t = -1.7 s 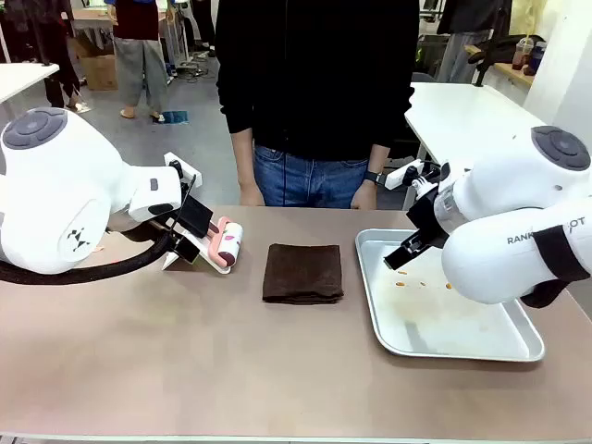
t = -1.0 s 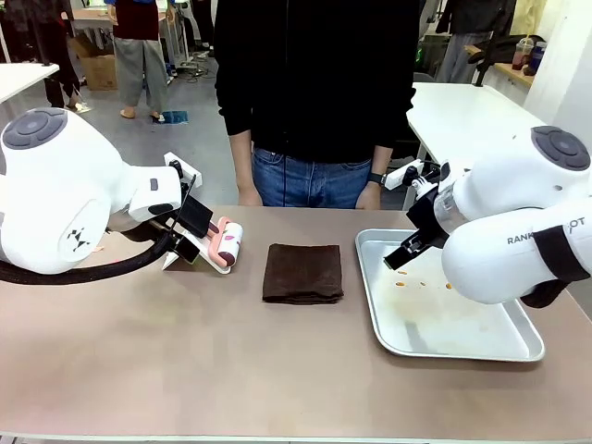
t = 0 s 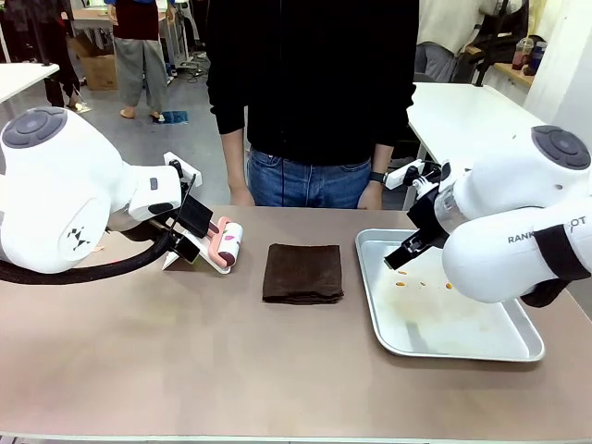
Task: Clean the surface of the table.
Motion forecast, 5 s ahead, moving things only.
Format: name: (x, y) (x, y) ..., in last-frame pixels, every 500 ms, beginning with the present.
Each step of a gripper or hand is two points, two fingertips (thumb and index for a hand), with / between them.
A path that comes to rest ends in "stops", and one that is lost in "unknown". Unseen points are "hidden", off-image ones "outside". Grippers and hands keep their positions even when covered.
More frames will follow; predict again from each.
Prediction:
robot's left gripper: (193, 261)/(161, 240) (157, 229)/(123, 216) (34, 205)/(20, 210) outside outside outside outside (106, 155)/(98, 177) (154, 185)/(131, 197) (166, 185)/(144, 200) (169, 189)/(147, 203)
robot's right gripper: (418, 242)/(388, 262) (439, 235)/(404, 237) (494, 201)/(470, 173) outside outside outside (573, 214)/(561, 179) (449, 197)/(418, 180) (361, 220)/(325, 201) (355, 243)/(317, 226) (354, 248)/(315, 234)

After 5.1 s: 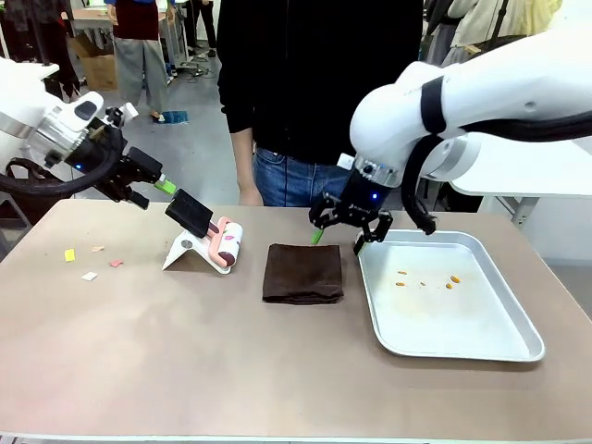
pink lint roller with black handle: (209, 230) (209, 230) (209, 230) (209, 230) (209, 230) (209, 230) (209, 230) (209, 230) (209, 228) (207, 216) (175, 194)
dark brown cloth: (302, 274) (302, 274) (302, 274) (302, 274) (302, 274) (302, 274) (302, 274) (301, 275) (301, 275) (307, 252) (329, 243)
robot's left gripper: (173, 194)/(150, 206) (195, 199)/(170, 213) (206, 206)/(180, 220) (204, 205)/(178, 219) (199, 200)/(173, 215) (198, 200)/(172, 215) (192, 211)/(185, 215) (193, 210)/(187, 214) (194, 209)/(187, 213) (192, 199)/(187, 204) (166, 177)/(163, 185)
robot's right gripper: (354, 253)/(314, 241) (343, 273)/(304, 264) (344, 276)/(305, 269) (344, 269)/(305, 262) (343, 270)/(305, 263) (344, 272)/(306, 265) (328, 271)/(318, 269) (324, 268)/(315, 266) (321, 267)/(318, 267) (321, 245)/(318, 243) (316, 193)/(315, 189)

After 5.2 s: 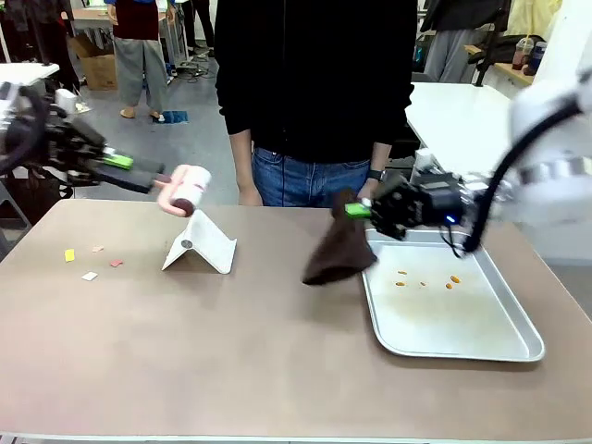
pink lint roller with black handle: (154, 183) (44, 181) (23, 210) (24, 208) (19, 212) stops
dark brown cloth: (341, 244) (436, 230) (524, 246) (557, 262) (555, 261) (555, 261) (555, 261) (555, 261) (551, 260) (526, 263) (490, 281)
hand on the right: (355, 210)/(363, 221) (354, 210)/(362, 221) (353, 210)/(361, 221) (352, 210)/(360, 221) (352, 210)/(360, 221) (356, 207)/(369, 220) (367, 199)/(391, 219) (374, 192)/(408, 217) (372, 191)/(406, 216) stops
robot's left gripper: (134, 167)/(133, 177) outside/(1, 176) outside outside outside stops
robot's right gripper: (344, 213)/(344, 210) (445, 204)/(446, 200) (547, 219)/(549, 215) (586, 234)/(589, 230) (584, 234)/(587, 230) (584, 234)/(587, 230) (584, 234)/(587, 230) (584, 234)/(587, 230) (577, 235)/(579, 232) (531, 242)/(529, 240) (492, 263)/(489, 262)

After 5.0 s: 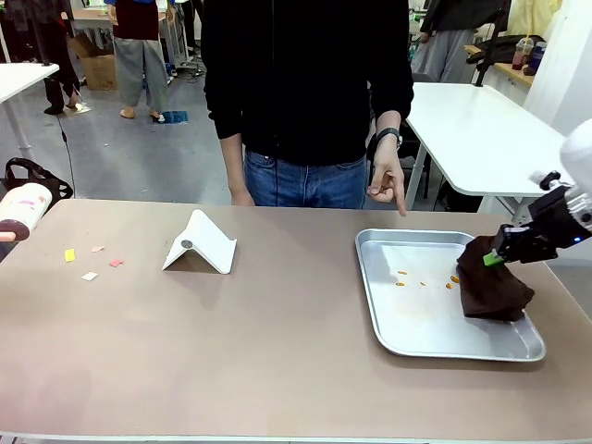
dark brown cloth: (490, 281) (475, 281) (459, 280) (439, 282) (413, 285) (408, 286) (420, 278) (441, 265) (462, 251) (489, 230) (507, 227)
hand on the left: (254, 210)/(246, 221) (250, 210)/(242, 221) (246, 210)/(238, 222) (241, 212)/(233, 224) (235, 216)/(228, 228) (239, 214)/(231, 225) (247, 211)/(239, 222) (257, 210)/(249, 221) (267, 208)/(259, 220) (260, 209)/(252, 220) (257, 209)/(249, 220)
hand on the right: (368, 191)/(403, 216) (361, 198)/(386, 217) (355, 205)/(368, 219) (353, 211)/(360, 222) (358, 215)/(364, 225) (358, 214)/(364, 224) (359, 213)/(365, 224) (362, 213)/(368, 224) (365, 213)/(370, 224) (356, 213)/(364, 224) (351, 212)/(358, 223)
robot's right gripper: (492, 263)/(489, 262) (463, 265)/(461, 263) (439, 270)/(437, 268) (416, 262)/(414, 260) (388, 275)/(386, 272) (386, 280)/(383, 278) (400, 277)/(398, 275) (442, 268)/(439, 267) (468, 240)/(466, 238) (496, 210)/(496, 206) (514, 201)/(516, 197)

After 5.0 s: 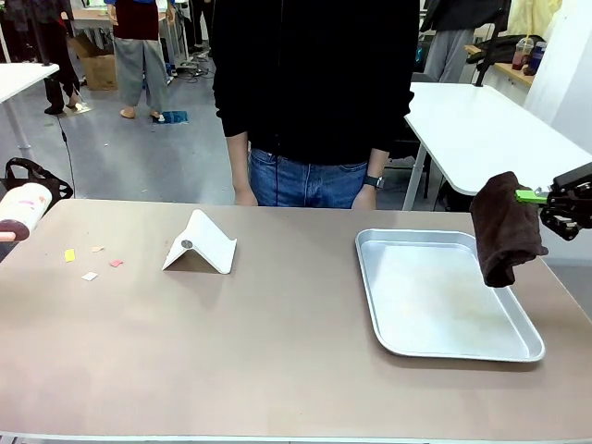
pink lint roller with black handle: (18, 213) (18, 213) (18, 213) (18, 213) (16, 225) (19, 247) (26, 257) (28, 259) (33, 255) (49, 250) (65, 246)
yellow paper scrap: (69, 255) (69, 255) (69, 255) (69, 255) (69, 255) (69, 255) (69, 255) (69, 255) (69, 255) hidden (117, 232)
robot's left gripper: outside outside outside outside outside outside outside outside outside (18, 239)/(14, 247) (44, 237)/(40, 244)

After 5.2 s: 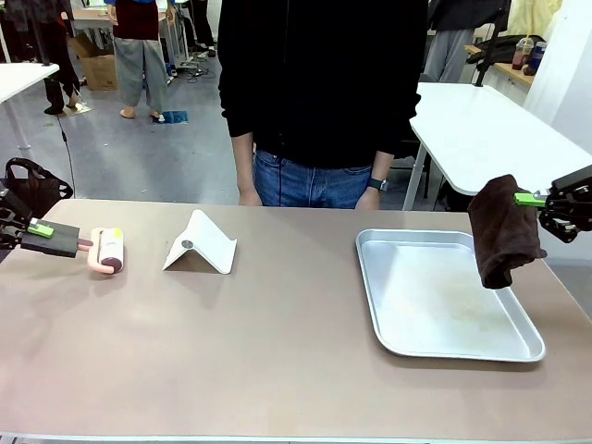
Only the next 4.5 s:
pink lint roller with black handle: (72, 245) (71, 228) (70, 211) (62, 202) (32, 227) (26, 233) (26, 233) (26, 233) (43, 220) (108, 204)
dark brown cloth: (505, 230) (505, 230) (505, 230) (505, 230) (505, 230) (505, 230) (505, 230) (505, 230) (477, 220) (397, 224)
white paper scrap: hidden hidden hidden (109, 220) (47, 245) (34, 251) (34, 251) (34, 251) (68, 238) hidden
robot's left gripper: (51, 236)/(47, 243) (77, 234)/(74, 241) (75, 225)/(72, 232) (21, 190)/(22, 199) outside outside outside outside outside (81, 178)/(79, 189)
robot's right gripper: (514, 204)/(515, 200) (514, 204)/(515, 200) (514, 204)/(515, 200) (514, 204)/(515, 200) (514, 204)/(515, 200) (514, 204)/(515, 200) (514, 204)/(515, 200) (514, 204)/(515, 200) (499, 200)/(500, 196) (390, 186)/(390, 182)

